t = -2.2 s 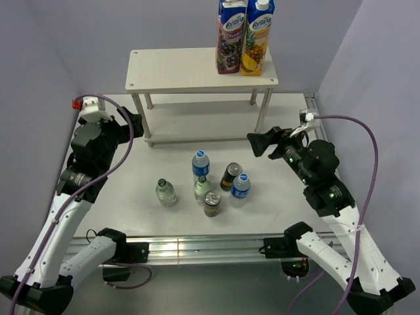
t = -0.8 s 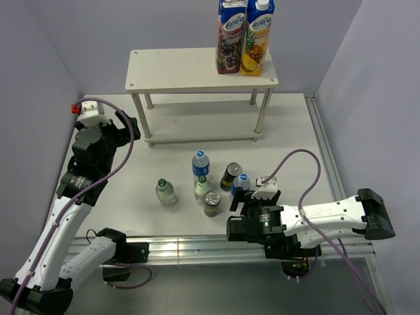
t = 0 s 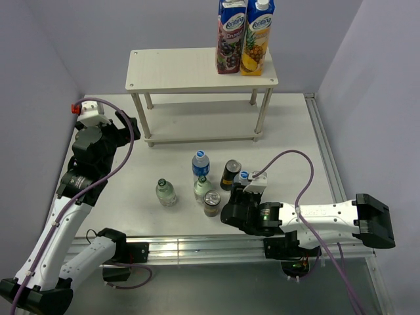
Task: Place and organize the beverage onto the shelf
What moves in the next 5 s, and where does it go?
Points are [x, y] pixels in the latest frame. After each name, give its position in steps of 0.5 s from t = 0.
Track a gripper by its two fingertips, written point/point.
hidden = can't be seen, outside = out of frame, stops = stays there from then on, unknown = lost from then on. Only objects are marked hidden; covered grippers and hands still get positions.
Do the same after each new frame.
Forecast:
clear water bottle with blue label: [241, 189] [240, 186] [226, 116] [199, 64] [185, 47] [187, 45] [182, 47] stops
robot's left gripper: [109, 125]/[135, 119] [109, 125]/[135, 119] [108, 126]/[133, 119] [106, 127]/[132, 120] [106, 127]/[131, 120] [104, 128]/[130, 120] [103, 128]/[129, 120] [125, 125]/[149, 124] [167, 142]/[187, 145] [189, 156]/[210, 161] [189, 147]/[210, 150]
robot's right gripper: [233, 189]/[247, 190] [233, 191]/[248, 191] [220, 139]/[238, 134] [177, 57]/[196, 52] [173, 52]/[190, 48] [177, 51]/[192, 48] [170, 49]/[192, 44] [182, 78]/[207, 73] [223, 127]/[246, 124] [236, 143]/[259, 141] [237, 148]/[260, 146]

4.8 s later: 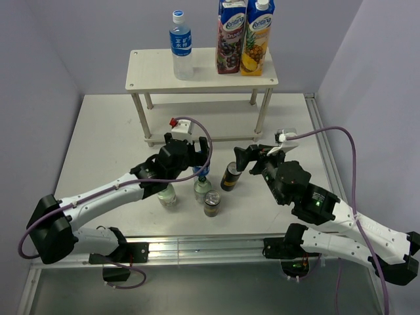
clear water bottle with blue label: [201, 169] [200, 169] [200, 169] [197, 168] [190, 164] [164, 109] [150, 65] [154, 50] [156, 46] stops
robot's left gripper: [188, 147]/[210, 150] [191, 148]/[210, 150] [191, 151]/[212, 154] [197, 152]/[203, 153] [188, 145]/[196, 146] [161, 79]/[172, 79] [136, 25]/[149, 25] [146, 17]/[157, 17] [145, 16]/[159, 15] [128, 21]/[160, 17] [142, 119]/[171, 116]
robot's right gripper: [236, 147]/[259, 145] [238, 150]/[261, 147] [240, 151]/[263, 149] [243, 152]/[265, 151] [246, 151]/[269, 151] [250, 150]/[273, 150] [250, 152]/[273, 152] [251, 153]/[274, 154] [250, 154]/[273, 155] [249, 155]/[272, 156] [248, 159]/[270, 159]

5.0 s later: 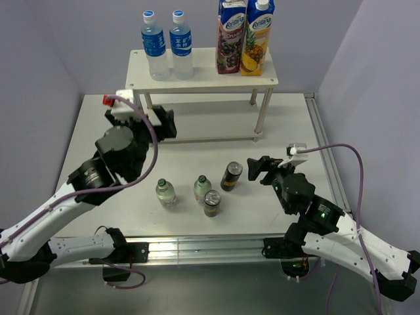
small glass bottle with green cap: [166, 193] [166, 193] [166, 193] [166, 193] [166, 193] hidden hidden hidden hidden hidden [164, 115]
robot's left gripper: [142, 112]/[172, 110] [148, 181]/[171, 176] [159, 202]/[181, 198] [154, 201]/[177, 196] [158, 198]/[179, 193] [160, 193]/[177, 188] [160, 171]/[177, 167] [154, 133]/[171, 130] [156, 125]/[172, 122] [155, 121]/[171, 117] [152, 117]/[173, 112]
robot's right gripper: [248, 159]/[270, 159] [247, 162]/[268, 163] [247, 165]/[268, 166] [247, 168]/[267, 168] [246, 169]/[266, 169] [242, 170]/[263, 170] stops

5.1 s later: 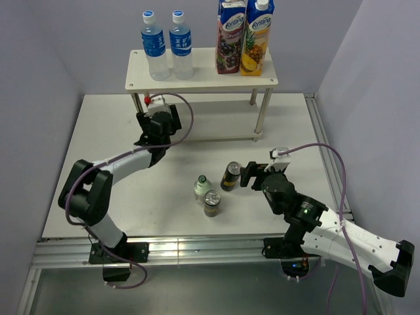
small glass bottle with green cap: [203, 189] [203, 189] [203, 189] [203, 189] [202, 189] hidden hidden hidden hidden hidden [185, 114]
black and yellow can: [211, 203] [211, 203] [211, 203] [211, 203] [220, 203] [224, 203] stops
robot's left gripper: [151, 121]/[173, 116] [160, 163]/[183, 159] [168, 197]/[190, 196] [179, 199]/[201, 199] [191, 196]/[213, 198] [195, 185]/[209, 186] [189, 174]/[204, 176] [179, 133]/[195, 132] [179, 119]/[194, 117] [178, 121]/[195, 118] [179, 129]/[200, 127]

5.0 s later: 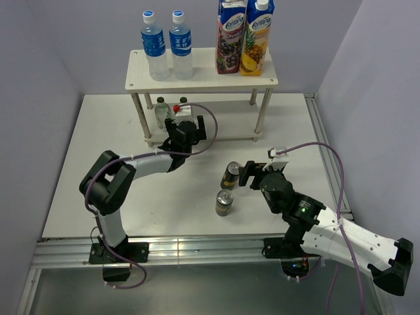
black and yellow can: [231, 177] [231, 177] [231, 177] [232, 176] [236, 173] hidden hidden hidden hidden [241, 112] [241, 112]
robot's left gripper: [179, 128]/[200, 126] [175, 146]/[197, 143] [172, 157]/[194, 155] [170, 160]/[191, 158] [166, 159]/[188, 157] [157, 157]/[179, 154] [149, 163]/[172, 160] [148, 164]/[171, 161] [148, 164]/[171, 161] [149, 164]/[171, 161] [157, 170]/[179, 169]
robot's right gripper: [240, 167]/[261, 167] [228, 172]/[249, 169] [222, 175]/[242, 173] [227, 170]/[240, 169] [227, 159]/[243, 158] [236, 130]/[252, 131] [237, 115]/[252, 117] [239, 109]/[253, 112] [236, 108]/[256, 113] [237, 112]/[257, 118] [238, 124]/[259, 129]

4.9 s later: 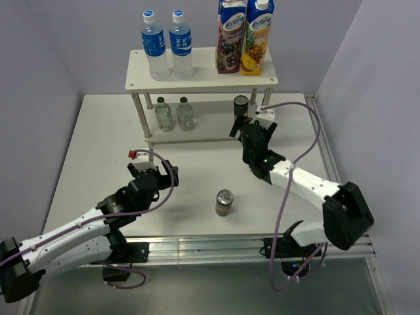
black and yellow can: [224, 203] [224, 203] [226, 204] [226, 199] [221, 170] [222, 126] [222, 118] [227, 116] stops
robot's left gripper: [155, 169]/[177, 167] [193, 186]/[212, 195] [208, 196]/[225, 211] [224, 197]/[235, 207] [220, 166]/[233, 172] [221, 123]/[234, 127] [219, 116]/[232, 119] [224, 113]/[237, 117] [218, 119]/[237, 124] [209, 127]/[230, 132] [178, 158]/[204, 159]
robot's right gripper: [238, 122]/[260, 128] [247, 143]/[269, 148] [252, 149]/[274, 154] [253, 149]/[275, 155] [254, 149]/[276, 155] [255, 149]/[276, 155] [254, 150]/[275, 156] [253, 150]/[274, 156] [252, 152]/[274, 157] [253, 151]/[274, 157] [239, 138]/[261, 139]

